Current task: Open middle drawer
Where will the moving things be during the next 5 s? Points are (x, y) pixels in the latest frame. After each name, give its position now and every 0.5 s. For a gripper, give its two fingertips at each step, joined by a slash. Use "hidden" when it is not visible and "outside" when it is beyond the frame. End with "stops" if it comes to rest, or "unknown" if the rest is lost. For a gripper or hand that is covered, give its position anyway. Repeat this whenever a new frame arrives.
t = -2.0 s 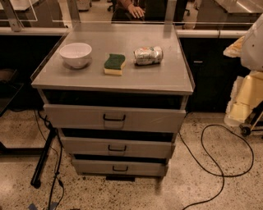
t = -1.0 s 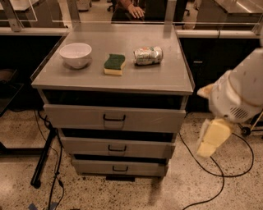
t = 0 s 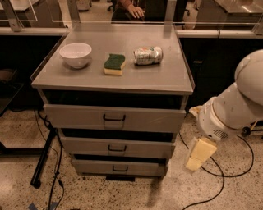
robot gripper: (189, 110)/(189, 170) (189, 119)/(186, 173) (187, 122)/(182, 178) (172, 129)/(166, 180) (167, 135)/(161, 185) (160, 141)/(155, 189) (157, 144)/(152, 191) (153, 144)/(146, 188) (150, 145)/(142, 186) (150, 142)/(140, 181) (150, 141)/(139, 180)

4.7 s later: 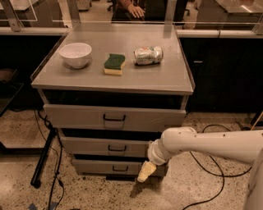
robot gripper: (150, 142)/(140, 181) (149, 141)/(139, 180) (150, 139)/(140, 177) (151, 138)/(140, 175) (151, 137)/(140, 173) (150, 136)/(139, 171) (149, 138)/(139, 172) (149, 142)/(140, 169) (145, 151)/(142, 157) stops

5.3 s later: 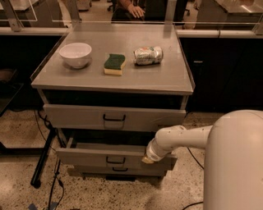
gray drawer with black handle: (117, 151) (117, 152) (117, 154) (117, 154) (117, 155) stops
robot gripper: (146, 154)/(143, 160) (147, 155)/(144, 163) (148, 158)/(145, 165) (148, 159)/(145, 166) (149, 161)/(147, 168) (150, 163)/(147, 170) (150, 164)/(148, 171) (150, 164)/(148, 171) (150, 164)/(148, 171) (151, 162)/(148, 177) (152, 160)/(147, 183)

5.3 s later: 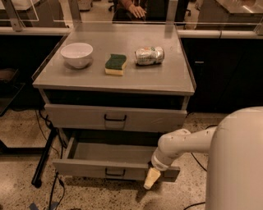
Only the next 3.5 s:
gray drawer with black handle: (116, 157) (116, 157) (116, 158) (115, 163) (115, 165) stops
robot gripper: (153, 158)/(147, 187) (155, 162)/(149, 196) (157, 167)/(151, 205) (164, 177)/(158, 208) (166, 181)/(160, 208) (160, 176)/(154, 208) (158, 174)/(152, 208) (160, 181)/(155, 208)

